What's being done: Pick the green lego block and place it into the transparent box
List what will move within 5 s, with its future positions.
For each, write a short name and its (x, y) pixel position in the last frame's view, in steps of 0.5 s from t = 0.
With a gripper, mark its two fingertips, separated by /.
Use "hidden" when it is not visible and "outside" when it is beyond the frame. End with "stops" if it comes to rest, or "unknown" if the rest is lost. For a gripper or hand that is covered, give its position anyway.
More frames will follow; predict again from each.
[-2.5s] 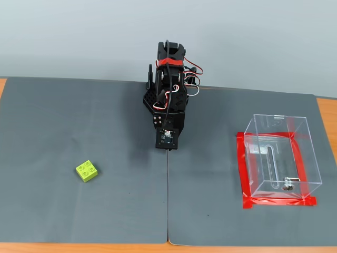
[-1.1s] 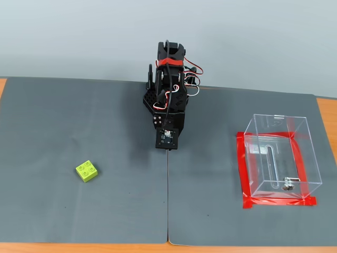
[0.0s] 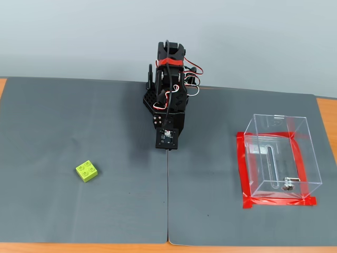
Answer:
green lego block: (87, 171) (87, 171) (87, 171) (87, 171) (87, 171) (87, 171) (87, 171) (87, 171) (87, 171) (86, 173) (79, 171)
gripper: (167, 150)/(167, 150) (168, 150)/(168, 150) (165, 141)/(165, 141) (121, 137)/(121, 137) (83, 152)/(82, 151) (80, 168)/(67, 156) (91, 178)/(76, 167) (92, 180)/(78, 170) (91, 180)/(80, 172) (91, 180)/(83, 174) (84, 177)/(76, 171)

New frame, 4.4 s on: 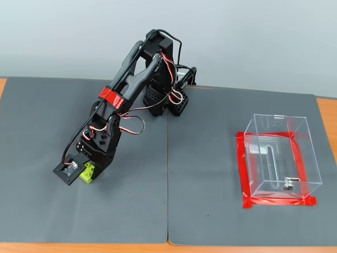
green lego block: (87, 173) (81, 171) (74, 155) (93, 152) (157, 147) (231, 140) (277, 136) (282, 137) (288, 137) (290, 155) (290, 168)
gripper: (91, 180)/(83, 174) (86, 178)/(78, 172) (77, 162)/(70, 156) (92, 154)/(82, 148) (175, 171)/(162, 170) (248, 155)/(238, 160) (290, 122)/(285, 129) (292, 126)/(289, 133) (292, 134)/(289, 141) (294, 133)/(290, 146) (294, 133)/(293, 137)

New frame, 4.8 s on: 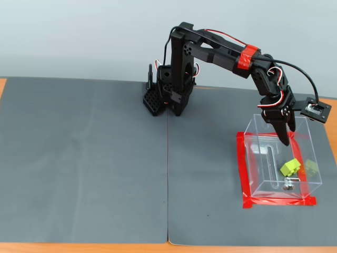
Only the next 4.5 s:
gripper: (294, 133)/(292, 141) (294, 135)/(294, 135) (283, 140)/(283, 140) (226, 142)/(226, 142) (174, 138)/(174, 138) (173, 140)/(173, 140) (169, 154)/(169, 154) (167, 162)/(167, 162) (167, 160)/(167, 160) (167, 157)/(167, 157)

